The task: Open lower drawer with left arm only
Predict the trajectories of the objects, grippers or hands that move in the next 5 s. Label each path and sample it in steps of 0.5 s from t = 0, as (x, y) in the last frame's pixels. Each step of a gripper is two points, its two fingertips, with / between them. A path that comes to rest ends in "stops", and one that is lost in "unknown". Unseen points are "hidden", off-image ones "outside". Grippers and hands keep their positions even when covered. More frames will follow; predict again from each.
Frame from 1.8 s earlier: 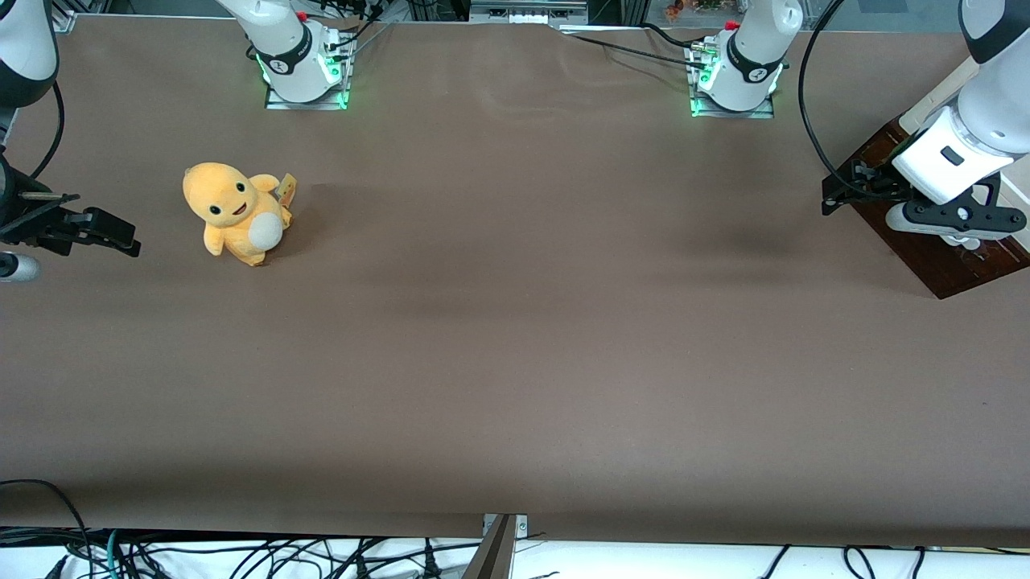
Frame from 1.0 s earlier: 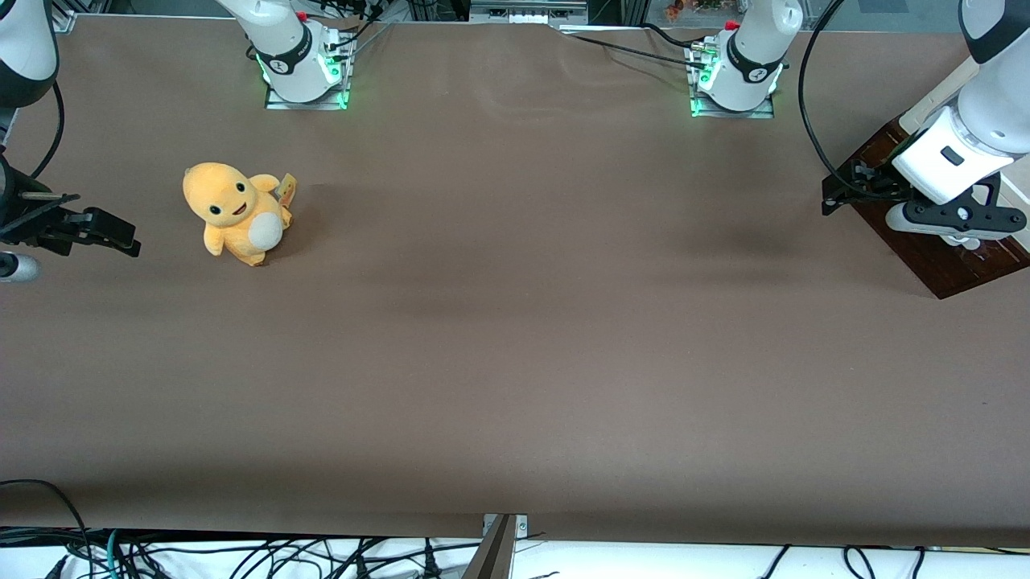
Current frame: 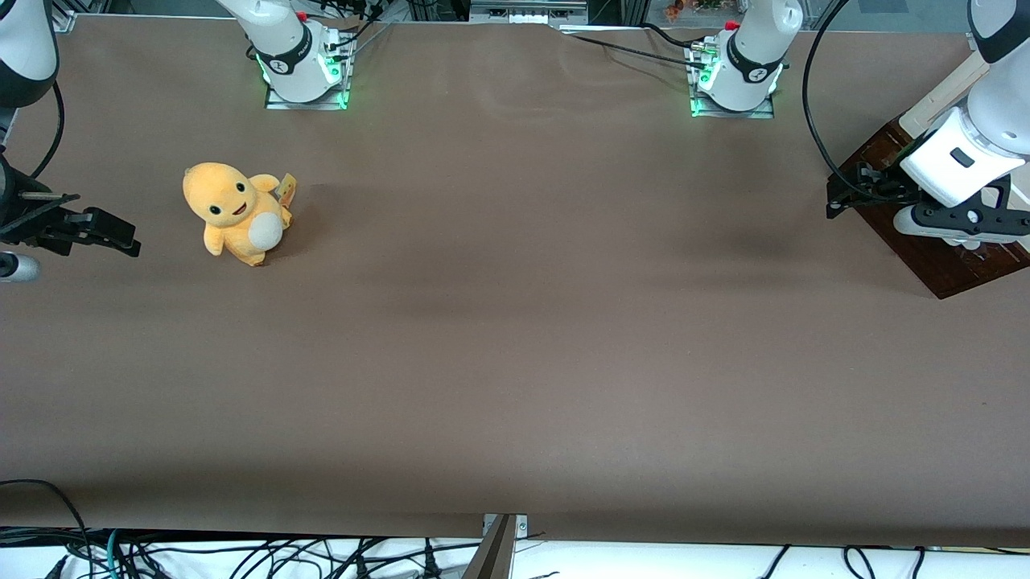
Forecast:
gripper: (829, 214)/(893, 219) (818, 220)/(880, 227) (815, 220)/(876, 227) (859, 188)/(927, 187) (892, 202)/(961, 187) (888, 228)/(936, 208) (902, 227)/(939, 208) (909, 219)/(942, 203) (917, 212)/(938, 202) (922, 205)/(931, 201) (923, 205)/(931, 201)

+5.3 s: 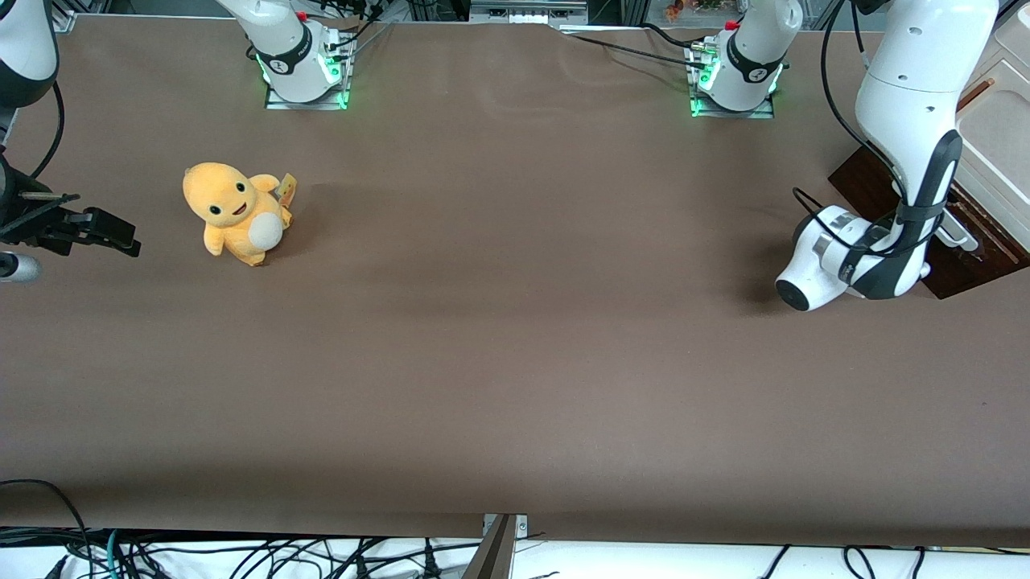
wooden lower drawer with white handle: (975, 195) (964, 202) (952, 210) (945, 214) (939, 217) stops
gripper: (921, 206)/(930, 202) (910, 218)/(918, 214) (898, 227)/(906, 223) (892, 231)/(900, 227) (881, 233)/(888, 229) (870, 237)/(894, 225) (831, 247)/(875, 228) (805, 247)/(862, 232) (796, 238)/(856, 233) (821, 243)/(886, 241) (823, 229)/(887, 228)

